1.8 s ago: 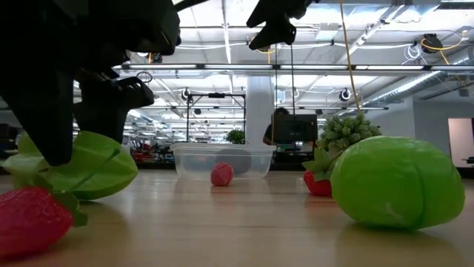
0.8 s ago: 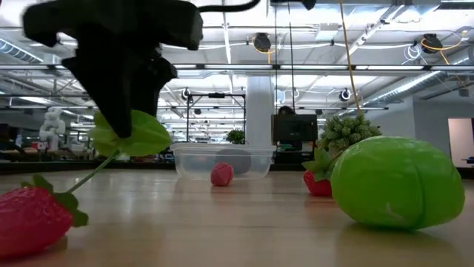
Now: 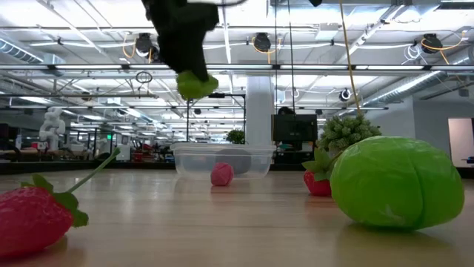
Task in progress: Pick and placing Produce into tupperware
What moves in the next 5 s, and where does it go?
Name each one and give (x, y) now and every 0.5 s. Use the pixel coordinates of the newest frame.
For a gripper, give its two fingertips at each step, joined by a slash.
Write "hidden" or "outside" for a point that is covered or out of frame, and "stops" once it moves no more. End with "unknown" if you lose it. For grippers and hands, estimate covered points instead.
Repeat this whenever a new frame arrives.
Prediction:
green starfruit: (197, 85) (200, 111) (197, 131) (198, 143) (199, 155) (201, 160) (203, 160) (208, 162) stops
robot's left gripper: (199, 88)/(206, 82) (199, 115)/(214, 110) (194, 134)/(211, 131) (191, 138)/(209, 136) (199, 152)/(217, 149) (200, 160)/(217, 158) (205, 160)/(222, 157) (203, 158)/(225, 154) (197, 101)/(215, 87) (106, 70)/(109, 41) (19, 129)/(12, 123)
robot's right gripper: outside outside outside/(282, 1) outside/(282, 1) outside/(282, 0) outside outside outside outside outside outside

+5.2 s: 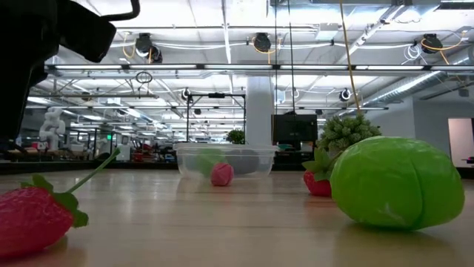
small pink lychee: hidden hidden hidden hidden hidden hidden hidden (138, 103) (157, 115) (188, 135) (194, 151)
robot's left gripper: (3, 137)/outside outside outside outside outside outside outside (98, 111)/(103, 106) (178, 111)/(183, 107) (194, 136)/(200, 133) (194, 149)/(200, 148)

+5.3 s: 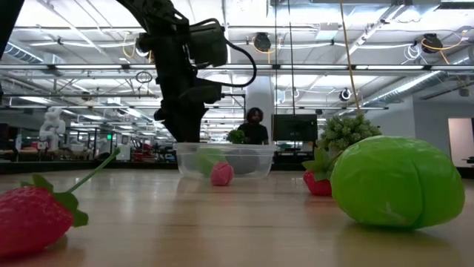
robot's left gripper: (190, 152)/(197, 152) (191, 152)/(197, 151) (190, 152)/(199, 151) (193, 121)/(202, 117) (170, 110)/(174, 102) (113, 131)/(114, 137) (85, 106)/(89, 104) (75, 91)/(79, 89) stops
robot's right gripper: outside outside outside outside outside outside outside outside (229, 60)/(225, 67) (226, 96)/(221, 106) (218, 125)/(214, 133)

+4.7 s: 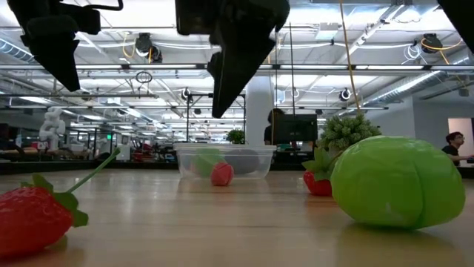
small pink lychee: (221, 174) (221, 174) (224, 174) (225, 175) (225, 175) (225, 175) (221, 167) (221, 154) (224, 139) (231, 137) (241, 158)
robot's right gripper: (224, 110)/(218, 119) (220, 137)/(217, 144) (223, 167)/(219, 168) (225, 173)/(221, 173) (225, 174)/(221, 173) (224, 173)/(222, 173) (224, 173)/(222, 173) (209, 122)/(208, 123) (207, 115)/(208, 114) (231, 135)/(232, 134) (240, 146)/(240, 144)

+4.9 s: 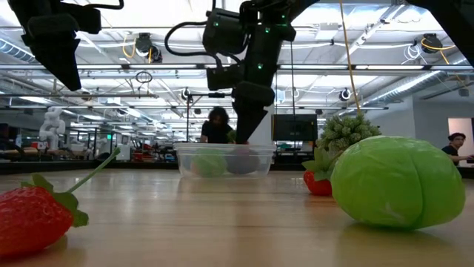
small pink lychee: (241, 154) (241, 167) stops
robot's right gripper: (240, 146)/(240, 144) (238, 146)/(238, 144) (228, 136)/(228, 134) (245, 86)/(241, 94) (291, 100)/(289, 115) (315, 140)/(313, 150) (318, 154)/(315, 161) (353, 156)/(334, 161) (376, 156)/(341, 161) (342, 161)/(305, 160) (339, 170)/(299, 168)

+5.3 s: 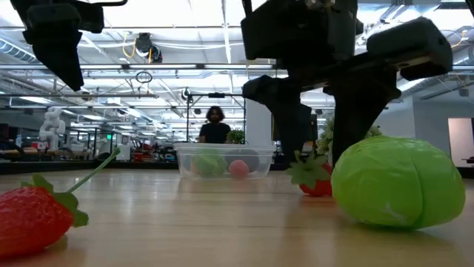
red strawberry with leaves: (314, 178) (312, 178) (309, 177) (303, 172) (282, 146) (238, 117) (212, 115) (206, 119) (220, 134) (232, 142) (238, 142)
robot's right gripper: (334, 170)/(294, 167) (340, 188)/(300, 182) (333, 187)/(296, 182) (324, 186)/(299, 182) (312, 177)/(291, 173) (238, 117)/(228, 111) (213, 120)/(210, 117) (204, 118)/(205, 120) (222, 136)/(223, 138) (233, 140)/(234, 142) (241, 142)/(241, 144)

